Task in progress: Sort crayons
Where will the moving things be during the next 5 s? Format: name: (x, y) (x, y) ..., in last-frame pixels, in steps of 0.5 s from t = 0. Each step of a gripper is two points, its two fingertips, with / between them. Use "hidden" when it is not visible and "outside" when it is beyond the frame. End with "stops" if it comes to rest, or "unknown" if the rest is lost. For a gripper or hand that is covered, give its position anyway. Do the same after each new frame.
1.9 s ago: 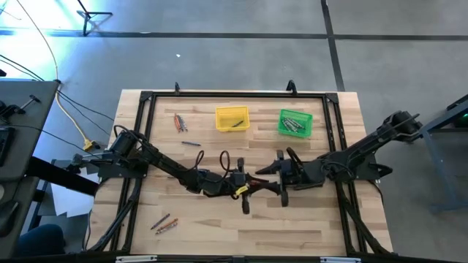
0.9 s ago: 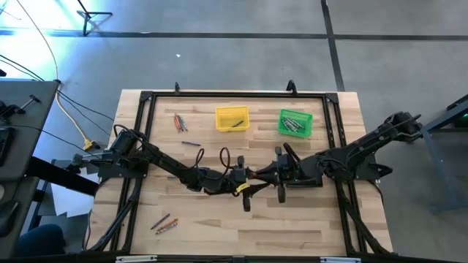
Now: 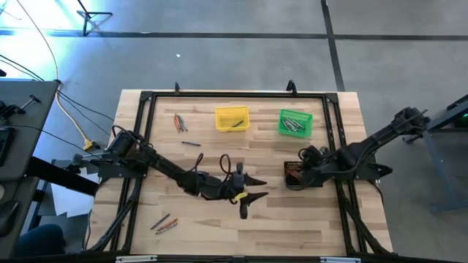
dark gray crayon: hidden hidden (176, 178) hidden hidden hidden hidden hidden hidden (238, 121) (232, 107)
robot's left gripper: (267, 185)/(269, 194) (258, 185)/(260, 194) (198, 190)/(201, 196) (177, 180)/(180, 185) (180, 175)/(182, 180) (179, 173)/(180, 178) (178, 177)/(178, 179) (190, 175)/(190, 175) (239, 156)/(239, 156) (237, 121)/(237, 121) (234, 108)/(234, 108)
robot's right gripper: (300, 166)/(301, 166) (296, 175)/(299, 171) (286, 178)/(288, 173) (279, 170)/(282, 165) (279, 169)/(281, 164) (279, 170)/(281, 164) (279, 170)/(281, 164) (279, 170)/(282, 164) (275, 161)/(278, 156) (259, 153)/(262, 147) (257, 155)/(259, 149)

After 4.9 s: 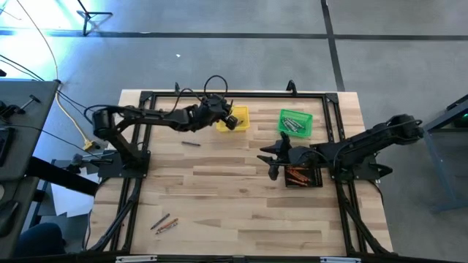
dark gray crayon: (231, 107) (236, 110) hidden (234, 117) stops
dark gray crayon: (191, 143) (191, 143) (191, 143) (191, 143) (191, 143) (191, 143) (191, 143) hidden hidden (234, 108) (235, 112)
robot's left gripper: (232, 106)/(232, 106) (239, 110)/(239, 110) (244, 116)/(245, 118) (218, 124)/(220, 128) (188, 141)/(190, 144) (186, 141)/(187, 145) (187, 140)/(188, 144) (186, 146)/(186, 146) (190, 144)/(190, 144) (234, 111)/(234, 111) (234, 116)/(234, 116)
robot's right gripper: (257, 156)/(260, 150) (256, 154)/(258, 148) (257, 155)/(260, 149) (258, 156)/(261, 150) (259, 148)/(262, 142) stops

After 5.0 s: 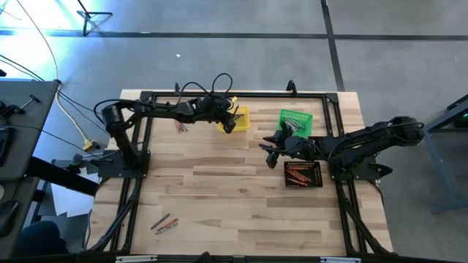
dark gray crayon: (235, 112) (233, 119) stops
robot's left gripper: (234, 116)/(234, 116) (232, 115)/(234, 118) (205, 166)/(206, 168) (173, 207)/(175, 209) (165, 234)/(166, 237) (164, 232)/(165, 236) (166, 232)/(166, 236) (168, 227)/(168, 230) (170, 223)/(171, 227) (172, 228)/(172, 229) (194, 216)/(194, 216)

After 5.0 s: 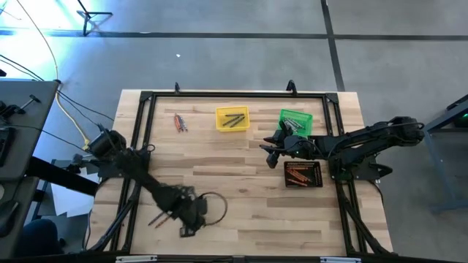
light gray crayon: hidden hidden (244, 126) (243, 132) (243, 137) (244, 140) (245, 141) (244, 140) (246, 135) (250, 129) hidden
robot's left gripper: (194, 216)/(194, 216) (227, 167)/(227, 167) (245, 125)/(245, 125) (243, 129)/(243, 129) (244, 137)/(244, 137) (245, 140)/(245, 140) (245, 140)/(245, 140) (245, 140)/(245, 140) (245, 140)/(245, 140) (245, 146)/(245, 146) (244, 152)/(244, 152)
robot's right gripper: (260, 145)/(263, 140) (258, 150)/(260, 145) (262, 151)/(264, 145) (257, 144)/(260, 137) (246, 147)/(250, 137) (245, 143)/(249, 134) (237, 143)/(242, 134) (239, 138)/(240, 135) (239, 137)/(240, 137) (265, 120)/(265, 120) (290, 120)/(290, 120)

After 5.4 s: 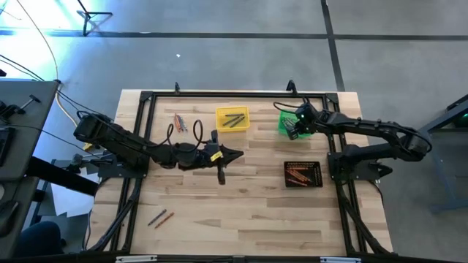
robot's left gripper: (244, 154)/(244, 154) (244, 156)/(244, 156) (243, 158)/(243, 158) (216, 158)/(217, 159) (195, 172)/(196, 176) (168, 209)/(170, 214) (163, 218)/(166, 222) (165, 218)/(168, 222) (167, 220)/(169, 222) (175, 221)/(175, 221) (189, 209)/(189, 209)
robot's right gripper: (296, 126)/(296, 126) (294, 127)/(295, 127) (290, 127)/(294, 125) (277, 128)/(280, 125) (271, 141)/(273, 137) (270, 145)/(272, 141) (269, 144)/(271, 139) (269, 144)/(271, 140) (269, 144)/(271, 139) (269, 144)/(271, 140) (276, 148)/(278, 143)

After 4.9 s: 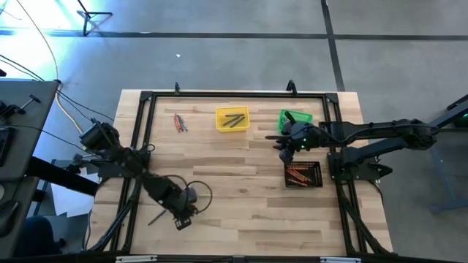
orange crayon: hidden hidden (241, 152) (242, 151) (245, 148) (246, 146) (245, 145) (257, 136) hidden hidden (302, 180)
robot's left gripper: (186, 212)/(186, 212) (213, 191)/(213, 191) (238, 164)/(238, 164) (245, 144)/(245, 144) (246, 146)/(246, 146) (247, 146)/(247, 146) (247, 146)/(247, 146) (247, 146)/(248, 148) (245, 147)/(246, 152) (244, 150)/(245, 154) (224, 163)/(225, 167)
robot's right gripper: (274, 147)/(276, 143) (283, 149)/(285, 145) (265, 153)/(266, 149) (261, 155)/(261, 150) (249, 151)/(250, 142) (244, 147)/(246, 139) (243, 139)/(244, 138) (251, 131)/(251, 131) (284, 153)/(284, 153) (294, 170)/(295, 169) (290, 174)/(294, 170)

